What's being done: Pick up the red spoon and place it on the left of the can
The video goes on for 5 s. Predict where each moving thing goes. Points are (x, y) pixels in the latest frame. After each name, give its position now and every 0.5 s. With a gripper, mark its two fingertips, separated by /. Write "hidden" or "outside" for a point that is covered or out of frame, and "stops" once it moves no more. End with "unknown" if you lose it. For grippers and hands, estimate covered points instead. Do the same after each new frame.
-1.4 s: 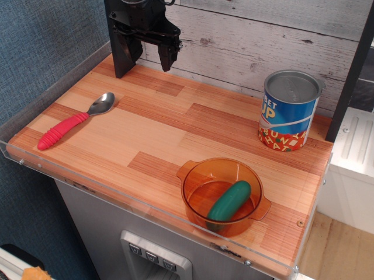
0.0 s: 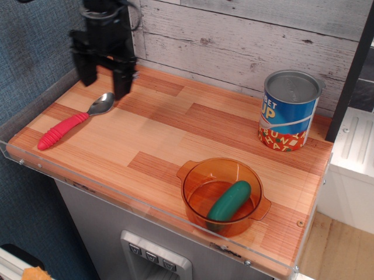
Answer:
red-handled spoon: (76, 121) (76, 121) (76, 121) (76, 121) (72, 120) (73, 120) (115, 109) (181, 107) (205, 113) (212, 119) (216, 123)
black robot gripper: (88, 85)/(120, 98) (56, 92)/(85, 107) (37, 114)/(65, 128) (46, 123)/(71, 136) (53, 125)/(70, 134) (59, 126)/(72, 134) (101, 116)/(116, 123) (166, 115)/(182, 121) (189, 121)/(209, 128) (195, 126)/(221, 134) (188, 119)/(218, 129)

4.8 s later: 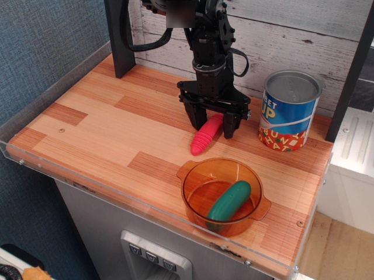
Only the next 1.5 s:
black robot gripper: (198, 129)/(228, 138) (172, 105)/(203, 114) (146, 80)/(178, 90) (126, 61)/(158, 71)

